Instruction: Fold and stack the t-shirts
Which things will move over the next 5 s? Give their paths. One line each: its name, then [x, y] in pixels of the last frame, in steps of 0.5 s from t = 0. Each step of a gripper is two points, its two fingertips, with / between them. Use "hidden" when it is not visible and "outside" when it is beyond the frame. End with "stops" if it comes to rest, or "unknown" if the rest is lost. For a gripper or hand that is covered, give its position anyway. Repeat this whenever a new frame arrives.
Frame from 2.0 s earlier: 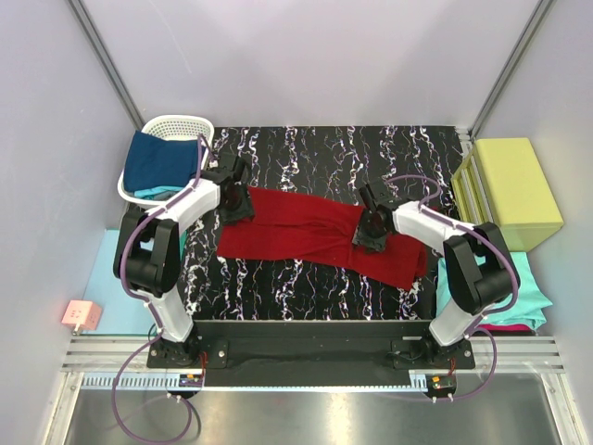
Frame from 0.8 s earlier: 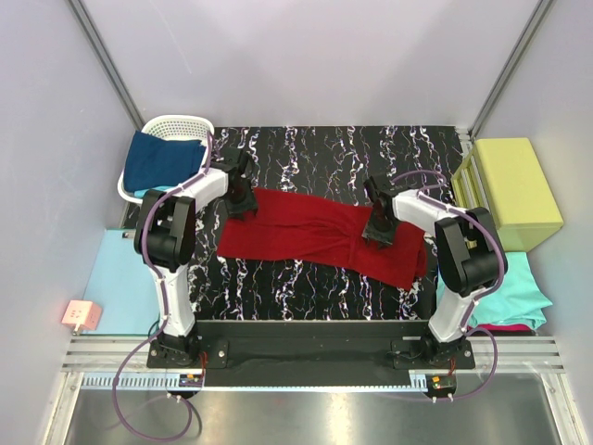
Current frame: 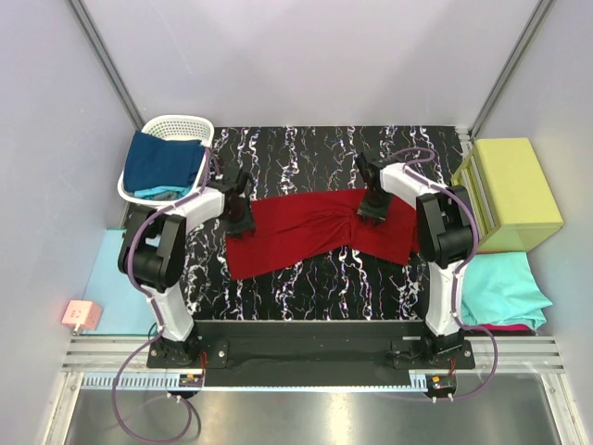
red t-shirt: [318, 227] [315, 227] [315, 224] [315, 221] [315, 221] [315, 221] [317, 221] [326, 225] [332, 233] [333, 239] [333, 239]
left gripper: [231, 237]/[254, 233] [235, 256]/[258, 253] [242, 243]/[267, 240] [249, 229]/[275, 228] [251, 233]/[277, 231] [254, 237]/[278, 235] [253, 246]/[277, 244] [265, 261]/[288, 264] [283, 280]/[304, 288] [305, 291]/[324, 302] [308, 259]/[321, 249]
right gripper: [359, 219]/[382, 222] [356, 201]/[378, 207] [359, 190]/[384, 196] [362, 178]/[389, 186] [366, 180]/[392, 187] [370, 183]/[395, 189] [371, 188]/[393, 194] [370, 176]/[391, 183] [362, 166]/[382, 177] [348, 159]/[367, 175] [354, 142]/[375, 156]

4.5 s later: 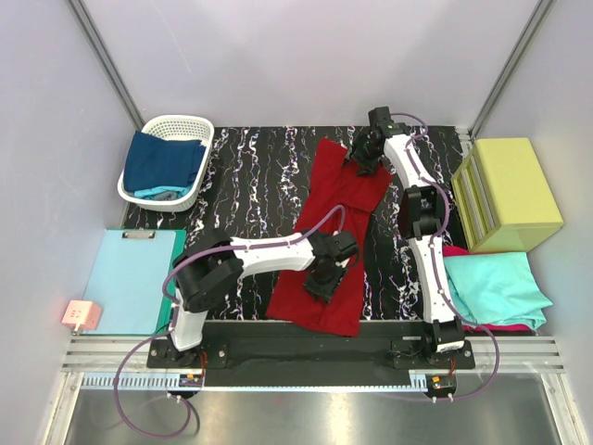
red t-shirt: [333, 239] [333, 239] [333, 239] [333, 239] [333, 239] [332, 239] [324, 238] [317, 236] stops
left gripper: [307, 292]/[326, 303] [308, 256]/[321, 243] [309, 220]/[315, 184] [312, 193]/[319, 163] [315, 174]/[324, 149] [320, 191]/[327, 167] [304, 189]/[309, 166] [295, 194]/[299, 168] [292, 213]/[296, 181] [290, 230]/[296, 196] [291, 236]/[297, 203]
right gripper: [347, 159]/[365, 175] [355, 141]/[377, 154] [363, 123]/[388, 133] [365, 168]/[386, 177] [367, 209]/[385, 216] [372, 217]/[392, 226] [370, 224]/[392, 231] [359, 216]/[382, 223] [339, 188]/[359, 196] [337, 167]/[354, 176] [341, 167]/[353, 173]

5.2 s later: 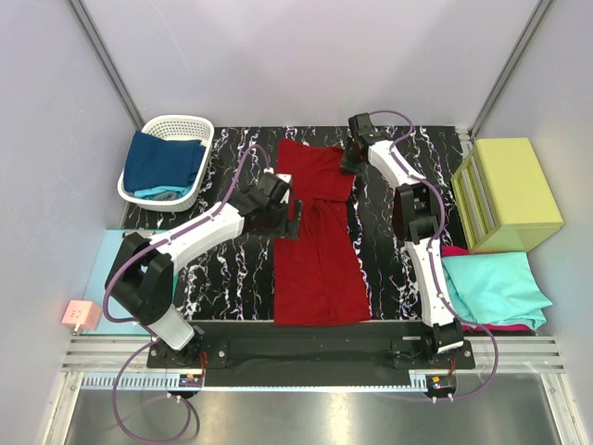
red t-shirt: [317, 235] [322, 230] [327, 225] stops
left gripper: [292, 237]/[297, 204] [290, 238]/[295, 204] [288, 239]/[292, 205] [290, 252]/[295, 216] [297, 275]/[305, 240] [296, 286]/[304, 252] [296, 293]/[304, 259] [298, 302]/[308, 268] [299, 303]/[307, 269] [292, 303]/[299, 278] [285, 302]/[291, 287]
right gripper: [342, 169]/[353, 173] [340, 165]/[356, 171] [338, 161]/[359, 168] [343, 190]/[367, 199] [352, 256]/[378, 266] [349, 286]/[379, 295] [344, 298]/[376, 307] [347, 303]/[379, 313] [358, 310]/[386, 321] stops

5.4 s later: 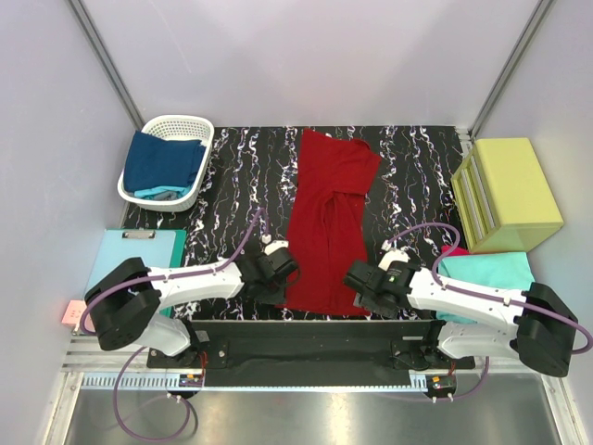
left gripper: [281, 302]/[285, 293] [280, 305]/[284, 295] [280, 305]/[284, 295] [280, 305]/[285, 296] [283, 308]/[285, 302] [283, 307]/[284, 302] [282, 307]/[284, 302] [282, 307]/[284, 302] [282, 306]/[284, 302] [283, 299]/[285, 295] [286, 280]/[287, 275]
right gripper: [357, 305]/[386, 315] [354, 306]/[382, 316] [360, 311]/[379, 317] [360, 311]/[377, 317] [360, 311]/[377, 317] [358, 311]/[379, 318] [358, 311]/[377, 317] [357, 311]/[375, 316] [357, 310]/[374, 315] [357, 305]/[364, 307] [356, 291]/[363, 293]

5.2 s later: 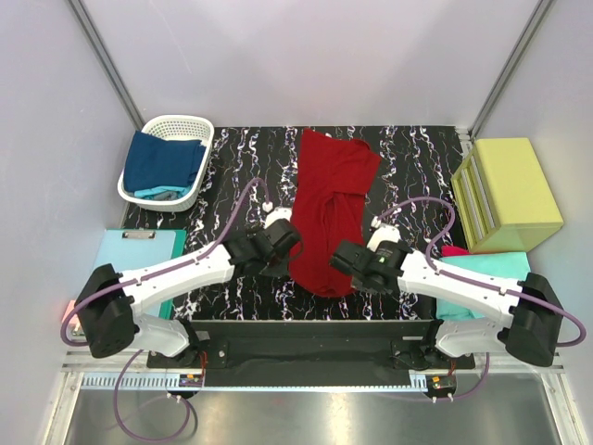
red t-shirt: [332, 212] [331, 199] [331, 192] [331, 188] [331, 188] [331, 188] [331, 188] [331, 188] [332, 204] [333, 240] [334, 246]
left gripper: [286, 273]/[288, 269] [288, 241]/[290, 237] [295, 203]/[297, 198] [299, 178]/[301, 172] [297, 177]/[301, 166] [296, 175]/[300, 160] [285, 207]/[307, 206] [280, 221]/[302, 222] [282, 245]/[303, 248] [262, 285]/[284, 289] [260, 278]/[283, 282]
right gripper: [356, 286]/[362, 288] [359, 249]/[364, 252] [359, 210]/[365, 213] [357, 185]/[365, 188] [352, 184]/[367, 188] [347, 183]/[368, 188] [334, 216]/[360, 220] [332, 224]/[356, 229] [338, 243]/[363, 249] [345, 281]/[372, 285] [347, 273]/[378, 280]

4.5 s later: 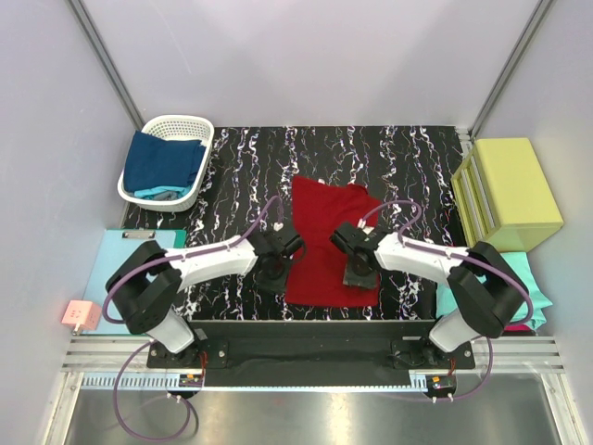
left gripper: [260, 289]/[282, 293] [259, 277]/[283, 281] [273, 291]/[288, 280] [284, 302]/[291, 281] [286, 303]/[292, 285] [287, 304]/[293, 286] [288, 304]/[293, 287] [288, 304]/[292, 290] [288, 304]/[292, 293] stops
right gripper: [346, 285]/[372, 288] [347, 272]/[379, 279] [355, 288]/[386, 296] [363, 302]/[392, 309] [367, 306]/[390, 312] [365, 308]/[389, 314] [364, 307]/[388, 314] [363, 307]/[385, 312] stops

